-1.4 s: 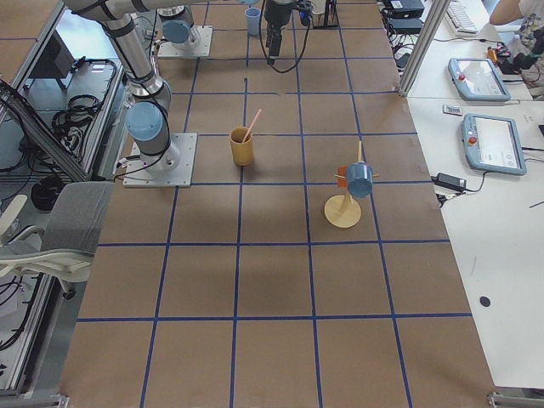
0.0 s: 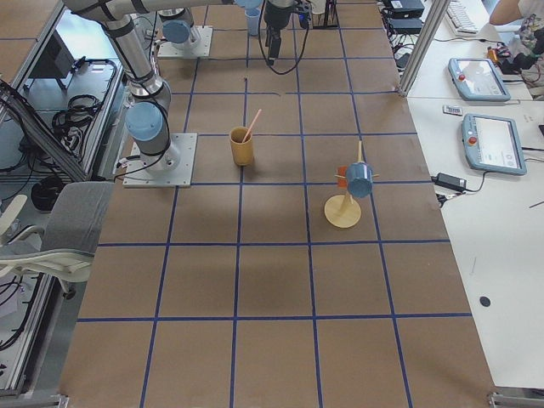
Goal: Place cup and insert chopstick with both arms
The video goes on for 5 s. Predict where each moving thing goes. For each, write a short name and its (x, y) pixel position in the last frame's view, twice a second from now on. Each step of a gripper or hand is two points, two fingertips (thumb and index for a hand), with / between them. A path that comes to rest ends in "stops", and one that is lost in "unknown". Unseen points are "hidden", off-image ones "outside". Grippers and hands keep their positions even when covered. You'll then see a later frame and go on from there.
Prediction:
robot's left gripper: outside outside (285, 3)/(285, 14) (287, 13)/(286, 24) (285, 6)/(282, 18) (280, 9)/(278, 21) (278, 13)/(276, 22) (277, 13)/(276, 20) (275, 9)/(275, 17) (269, 10)/(270, 17) (269, 14)/(269, 15)
robot's right gripper: (268, 48)/(269, 65) (269, 62)/(275, 78) (269, 84)/(277, 101) (265, 96)/(275, 114) (258, 107)/(266, 125) (257, 111)/(263, 125) (257, 115)/(260, 123) (257, 116)/(260, 123) (254, 117)/(256, 123) stops

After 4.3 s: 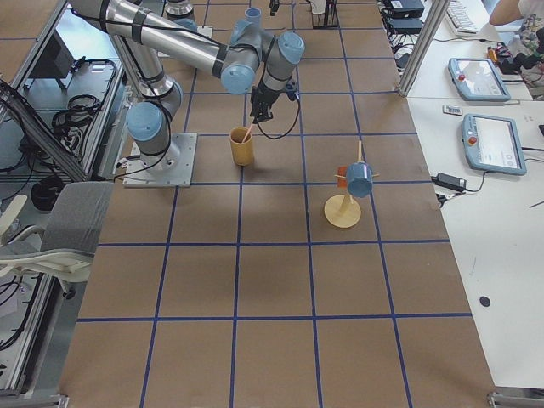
pink chopstick: (249, 130) (248, 130) (249, 129) (250, 127) (252, 125) (254, 124) (256, 123) (258, 122) (259, 120) (259, 119) (258, 112)
robot's left gripper: (271, 8)/(272, 16) (268, 13)/(269, 17) (269, 14)/(269, 14) (269, 14)/(269, 14) (269, 10)/(270, 13) (257, 8)/(259, 18) (252, 14)/(253, 20) (253, 16)/(253, 17) (268, 19)/(269, 19) (285, 31)/(285, 31) (291, 53)/(292, 53)
robot's right gripper: (252, 117)/(254, 123) (253, 118)/(255, 122) (255, 118)/(256, 120) (257, 116)/(258, 118) (261, 110)/(261, 112) (264, 107)/(265, 109) (265, 106)/(266, 108) (269, 103)/(270, 105) (270, 102)/(271, 104) (269, 98)/(270, 100) (263, 86)/(264, 89)

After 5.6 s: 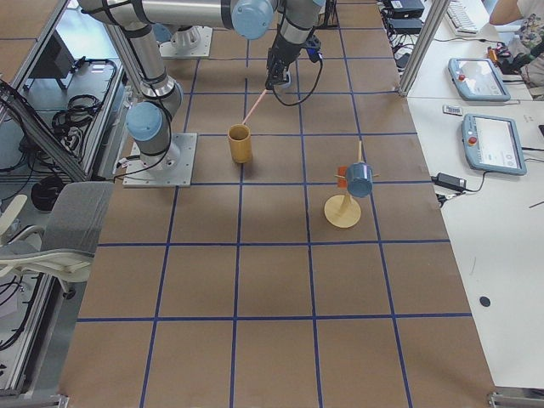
pink chopstick: (256, 105) (275, 105) (295, 100) (305, 82) (313, 65) (304, 59) (286, 58) (284, 65) (282, 73) (281, 81) (281, 81)
human hand: outside outside outside outside (513, 6)/(507, 3) (514, 13)/(508, 12) (515, 24)/(509, 24) (516, 26)/(510, 26) (517, 27)/(511, 28) (518, 28)/(513, 29) (522, 28)/(517, 30)
robot's left gripper: (285, 71)/(286, 71) (279, 76)/(280, 76) (277, 70)/(287, 74) (282, 46)/(294, 52) (276, 10)/(281, 19) outside outside outside outside outside outside
robot's right gripper: (268, 87)/(268, 89) (284, 86)/(284, 88) (301, 80)/(302, 81) (316, 66)/(317, 68) (318, 41)/(319, 43) (300, 39)/(301, 40) (285, 39)/(285, 41) (280, 41)/(280, 43) (280, 44)/(280, 46) (279, 36)/(280, 50) (266, 34)/(267, 50)

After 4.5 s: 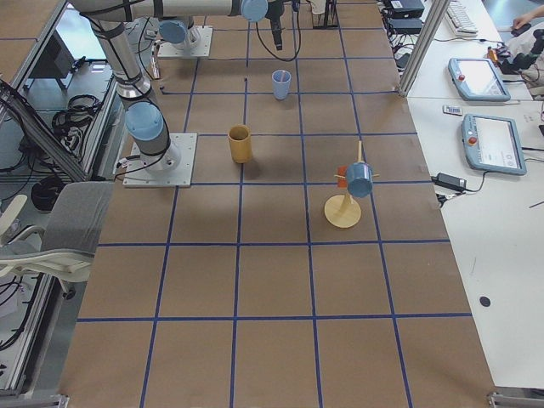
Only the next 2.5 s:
robot's right gripper: (279, 37)/(280, 50) (267, 35)/(268, 50) (246, 32)/(246, 47) (248, 36)/(246, 51) (264, 46)/(262, 63) (263, 50)/(262, 67)

